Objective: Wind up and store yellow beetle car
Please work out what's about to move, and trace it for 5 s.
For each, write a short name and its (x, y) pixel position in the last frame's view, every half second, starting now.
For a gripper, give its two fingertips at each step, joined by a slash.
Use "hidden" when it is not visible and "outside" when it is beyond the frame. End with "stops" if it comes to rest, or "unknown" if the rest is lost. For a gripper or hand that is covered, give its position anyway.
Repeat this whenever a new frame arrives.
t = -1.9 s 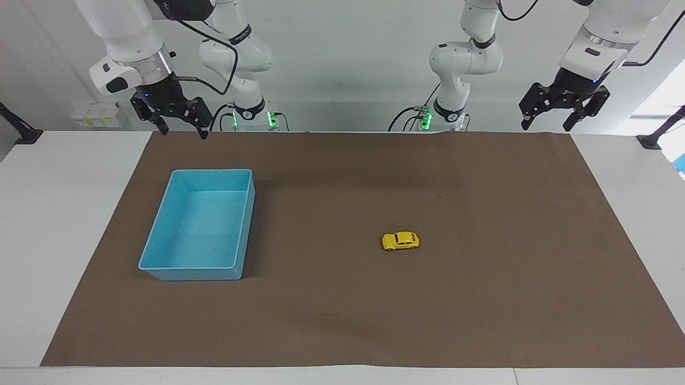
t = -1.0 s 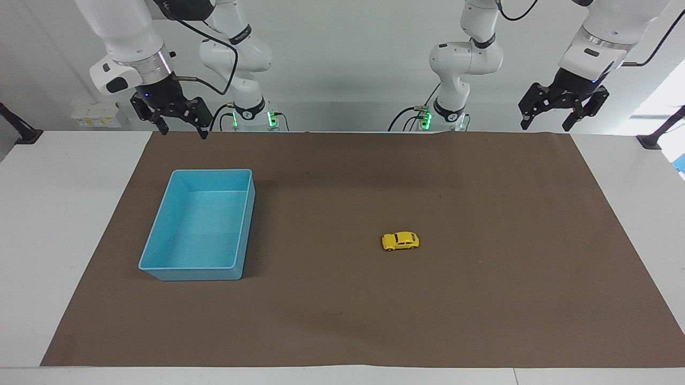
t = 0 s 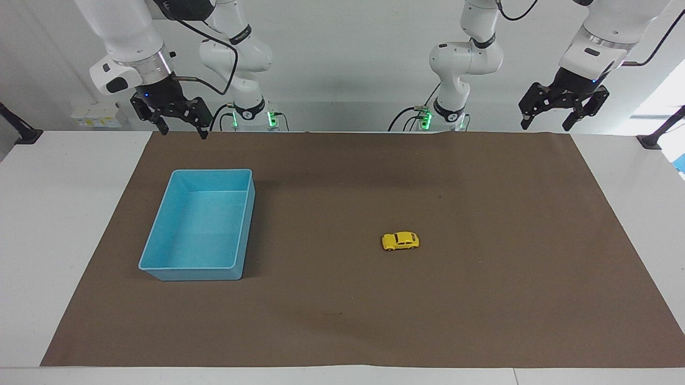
robot's left gripper: (530, 126)/(568, 127) (530, 126)/(568, 127) (530, 126)/(568, 127) (530, 126)/(568, 127) (530, 126)/(568, 127) (530, 126)/(568, 127) (530, 126)/(568, 127) (530, 126)/(568, 127) (528, 125)/(566, 125) (529, 130)/(562, 122) (510, 159)/(532, 143)

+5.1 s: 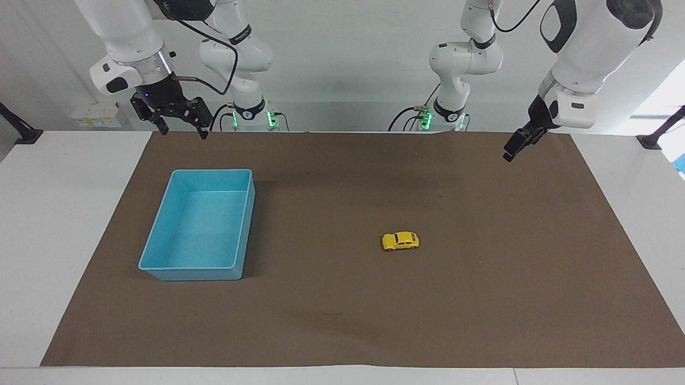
yellow beetle toy car: (400, 242) (400, 242) (400, 242) (400, 242) (400, 242) (400, 242) (400, 242) (400, 242) (430, 245) (436, 245) (441, 245)
robot's left gripper: (505, 166)/(525, 148) (486, 191)/(487, 166) (442, 225)/(436, 198) (413, 237)/(406, 211) (409, 250)/(400, 224) (407, 251)/(399, 228) (404, 247)/(400, 234) (405, 247)/(403, 235) (431, 250)/(428, 238) (455, 251)/(452, 239) (458, 253)/(454, 238)

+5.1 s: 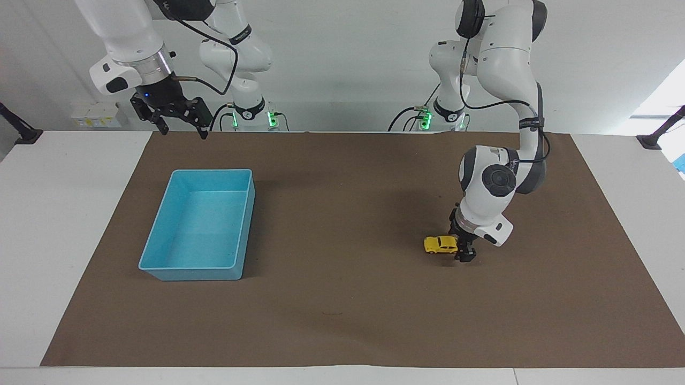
yellow beetle toy car: (442, 245) (411, 245) (271, 247) (264, 247) stops
robot's left gripper: (459, 256)/(454, 237) (467, 257)/(458, 230) (470, 258)/(461, 231) (472, 259)/(466, 231) (482, 249)/(482, 223) (497, 235)/(506, 212) (503, 215)/(526, 200) (505, 188)/(539, 183) (514, 149)/(552, 148) (510, 140)/(549, 140) (510, 139)/(549, 141)
robot's right gripper: (167, 132)/(203, 136) (167, 132)/(203, 136) (167, 132)/(203, 136) (167, 132)/(203, 136) (165, 132)/(201, 136) (160, 132)/(195, 137) (161, 132)/(197, 136) (162, 133)/(199, 136) (172, 137)/(210, 138) (186, 147)/(224, 149) (213, 158)/(246, 166)

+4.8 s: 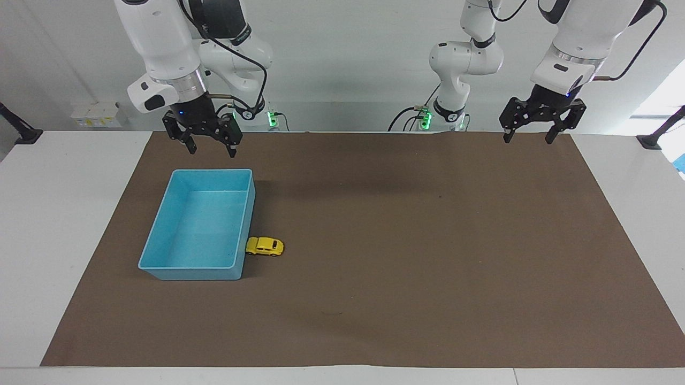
robot's right gripper: (204, 155)/(239, 161) (228, 161)/(257, 174) (249, 173)/(270, 194) (251, 183)/(267, 206) (256, 182)/(260, 210) (262, 197)/(262, 224) (266, 212)/(265, 239) (267, 225)/(265, 251) (269, 229)/(267, 253) (268, 237)/(268, 250) (269, 237)/(269, 249)

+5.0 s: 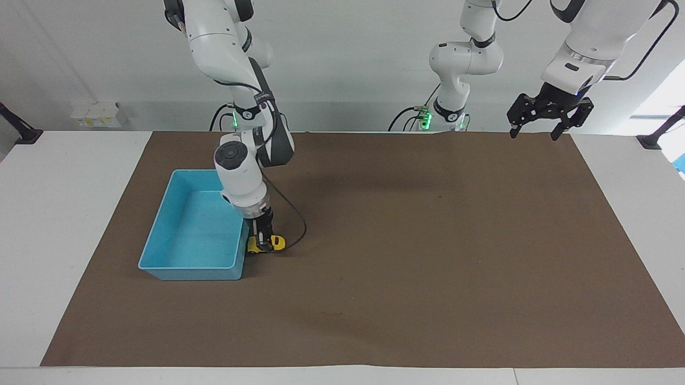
yellow beetle toy car: (265, 244) (265, 241) (266, 220) (261, 212) (247, 212) (231, 213) (217, 211) (201, 216) (201, 216) (202, 216) (208, 221)
robot's right gripper: (269, 237)/(269, 249) (272, 228)/(273, 240) (273, 208)/(275, 219) (263, 203)/(268, 214) (249, 201)/(257, 211) (221, 202)/(232, 207) (204, 199)/(218, 202) (192, 207)/(206, 207) (195, 209)/(210, 208) (200, 211)/(214, 209) (204, 214)/(218, 213)

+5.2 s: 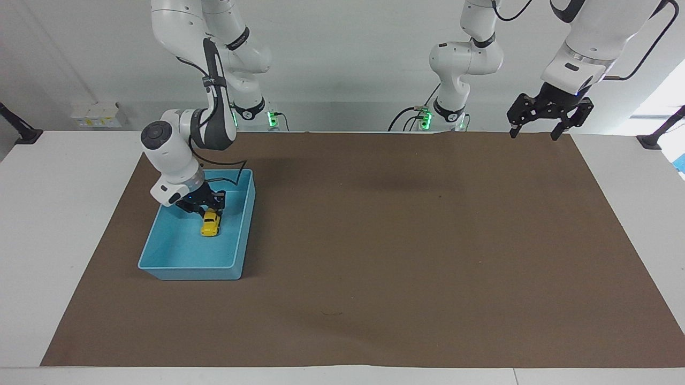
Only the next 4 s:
robot's right gripper: (205, 216)/(218, 214) (204, 216)/(221, 214) (189, 216)/(220, 212) (183, 205)/(216, 206) (188, 185)/(220, 188) (181, 168)/(215, 172) (174, 155)/(210, 159) (172, 152)/(209, 155) (169, 151)/(207, 153)

